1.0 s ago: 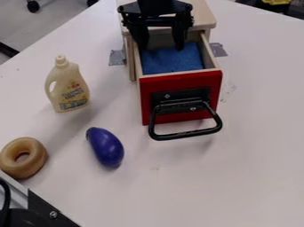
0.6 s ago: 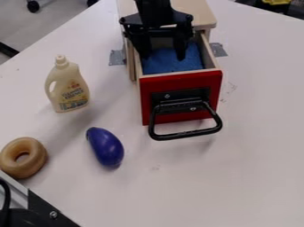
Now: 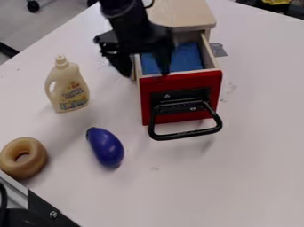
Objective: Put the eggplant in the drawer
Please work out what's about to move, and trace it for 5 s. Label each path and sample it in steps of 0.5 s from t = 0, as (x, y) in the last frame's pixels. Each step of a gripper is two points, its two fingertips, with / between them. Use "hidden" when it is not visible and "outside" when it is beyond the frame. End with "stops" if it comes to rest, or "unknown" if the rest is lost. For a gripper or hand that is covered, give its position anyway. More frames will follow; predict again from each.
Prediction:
purple toy eggplant: (106, 146) (106, 146) (106, 146) (106, 146) (106, 146) (100, 150) (97, 146) (95, 136) (88, 128) (92, 75) (119, 39)
black robot gripper: (128, 77)/(165, 75) (114, 95)/(152, 88) (102, 111)/(140, 103) (93, 130)/(131, 122) (81, 153)/(120, 145) (83, 164)/(121, 154) (86, 167)/(122, 155) (85, 158)/(120, 146) (78, 153)/(115, 140) (82, 103)/(122, 89) (106, 63)/(145, 55)

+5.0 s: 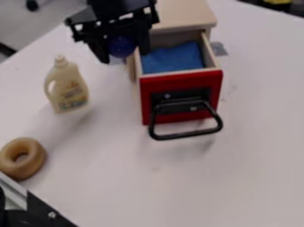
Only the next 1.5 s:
purple toy eggplant: (119, 39) (128, 37) (137, 35) (146, 33)
black robot gripper: (106, 63)/(145, 55) (114, 60)/(152, 54) (122, 57)/(159, 53) (130, 54)/(166, 52)

